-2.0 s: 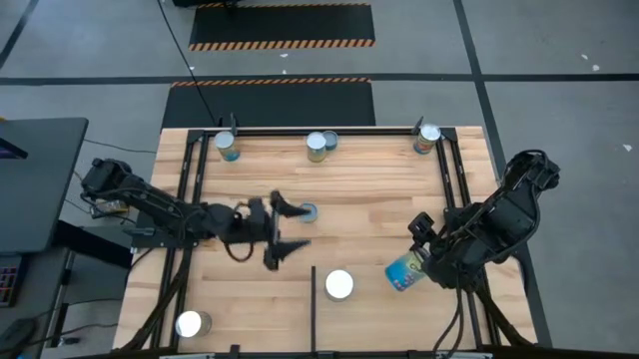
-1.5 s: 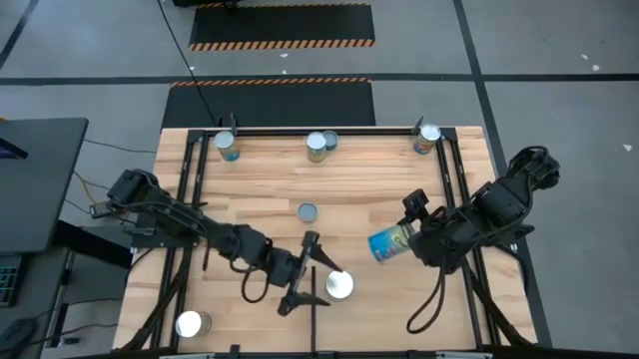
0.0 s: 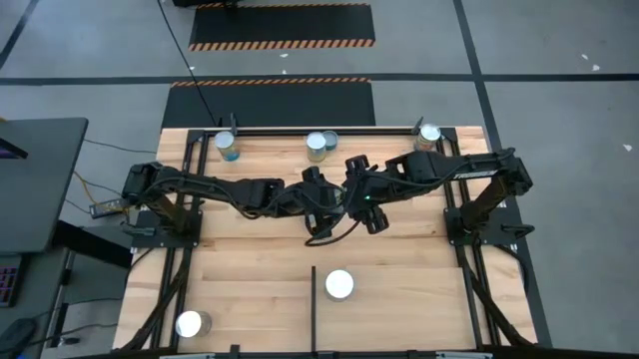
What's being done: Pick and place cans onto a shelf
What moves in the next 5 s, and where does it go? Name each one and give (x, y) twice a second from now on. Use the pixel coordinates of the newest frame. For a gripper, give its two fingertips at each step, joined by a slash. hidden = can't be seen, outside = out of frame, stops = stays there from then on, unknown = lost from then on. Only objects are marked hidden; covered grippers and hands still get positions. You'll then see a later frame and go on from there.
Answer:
blue and green labeled can: (326, 206) (326, 206) (328, 204) (336, 242) (345, 307) (354, 357) (359, 349) (357, 341) (357, 335) stops
robot's left gripper: (338, 187)/(344, 212) (338, 189)/(343, 211) (334, 186)/(340, 209) (336, 236)/(340, 266) (348, 308)/(346, 342) (368, 345)/outside (365, 331)/outside (361, 320)/(370, 348) (359, 317)/(369, 344) stops
robot's right gripper: (351, 210)/(343, 186) (348, 213)/(340, 188) (359, 208)/(350, 174) (397, 192)/(392, 155) (394, 227)/(387, 193) (397, 261)/(390, 229) (404, 279)/(398, 247) (405, 283)/(398, 250) (399, 316)/(387, 282) (380, 340)/(368, 306) (376, 343)/(365, 310)

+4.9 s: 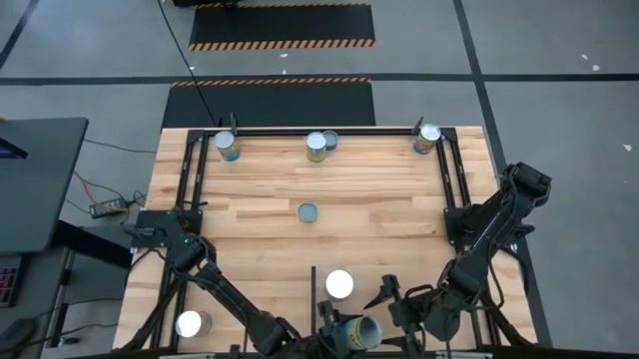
blue and green labeled can: (359, 333) (359, 333) (360, 333) (361, 332) (363, 331) (360, 333) (357, 334) (353, 334) (350, 333) (346, 330) (342, 327)
robot's left gripper: (363, 315)/(372, 342) (363, 314)/(371, 342) (365, 315)/(373, 343) (364, 312)/(373, 344) (363, 313)/(372, 345) (363, 314)/(371, 347) (361, 315)/(369, 348) (354, 317)/(362, 349) (344, 314)/(352, 346) (337, 315)/(344, 348) (339, 310)/(347, 342)

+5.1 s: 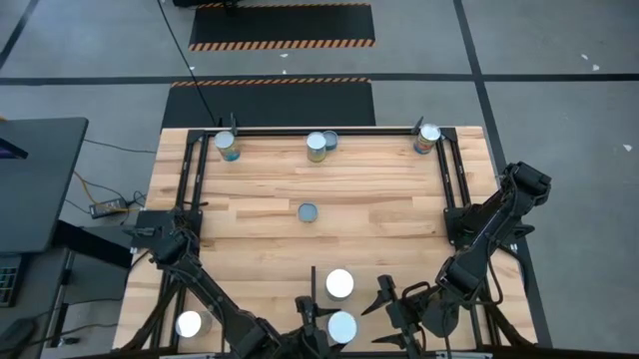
robot's left gripper: (339, 310)/(347, 342) (336, 307)/(345, 339) (337, 306)/(345, 339) (339, 303)/(348, 334) (334, 309)/(340, 341) (323, 308)/(327, 341) (316, 291)/(322, 325) (335, 266)/(342, 299) (340, 273)/(344, 307) (318, 231)/(329, 260) (272, 175)/(291, 196)
robot's right gripper: (372, 342)/(363, 315) (372, 342)/(363, 316) (372, 342)/(363, 315) (373, 343)/(363, 316) (374, 345)/(364, 318) (368, 349)/(357, 323) (371, 357)/(358, 332) (373, 357)/(359, 331) (405, 315)/(393, 287) (402, 223)/(409, 201) (415, 182)/(430, 169)

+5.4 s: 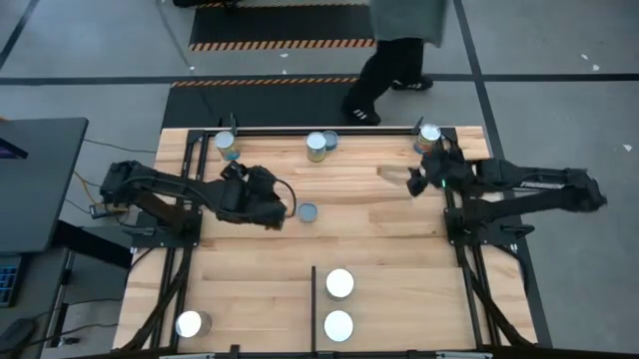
robot's left gripper: (253, 168)/(272, 185) (257, 184)/(273, 198) (263, 197)/(277, 213) stops
robot's right gripper: (408, 167)/(424, 157) (413, 146)/(431, 144) (419, 145)/(440, 147) (420, 149)/(441, 150) (427, 140)/(449, 142) (424, 140)/(444, 144) (432, 135)/(447, 148) (431, 137)/(442, 146) (430, 138)/(436, 142) stops

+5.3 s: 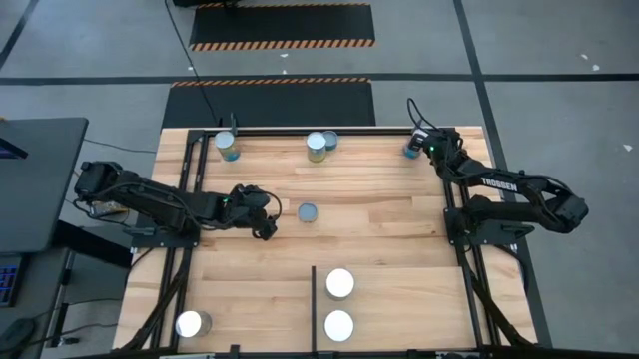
blue and orange labeled can: (415, 145) (407, 157) (398, 170) (391, 193) (386, 233) (381, 272) (378, 287) stops
robot's left gripper: (264, 199)/(278, 216) (264, 199)/(278, 216) (264, 199)/(278, 216) (266, 199)/(280, 215) (267, 199)/(281, 215) (267, 199)/(281, 215) (268, 199)/(282, 215) (270, 199)/(284, 215) (270, 199)/(284, 215) (272, 198)/(286, 214) (288, 186)/(301, 204)
robot's right gripper: (431, 139)/(432, 139) (424, 145)/(424, 145) (407, 155)/(407, 155) (396, 172)/(396, 172) (389, 242)/(389, 242) (378, 268)/(378, 267) (373, 274)/(373, 273) (379, 271)/(376, 262) (382, 221)/(381, 208) (358, 192)/(358, 180) (362, 212)/(360, 200)

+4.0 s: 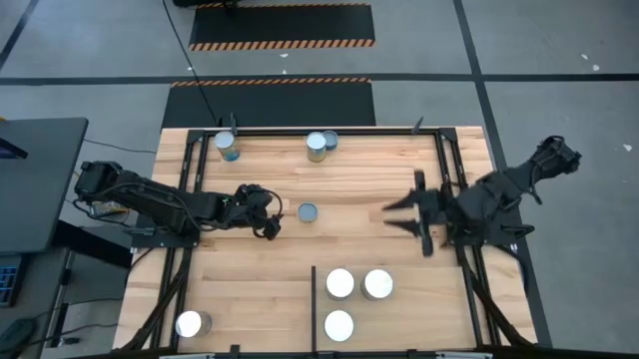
robot's left gripper: (270, 199)/(284, 215) (272, 198)/(286, 214) (288, 186)/(301, 204) (275, 165)/(293, 177) (290, 162)/(301, 179) (268, 159)/(285, 174) (231, 138)/(253, 141) (226, 132)/(245, 135) (226, 135)/(240, 139) (233, 137)/(234, 137) (247, 146)/(248, 146)
robot's right gripper: (382, 221)/(381, 208) (358, 192)/(358, 180) (362, 212)/(360, 200) (367, 204)/(368, 192) (378, 197)/(379, 186) (374, 198)/(376, 187) (366, 200)/(368, 189) stops

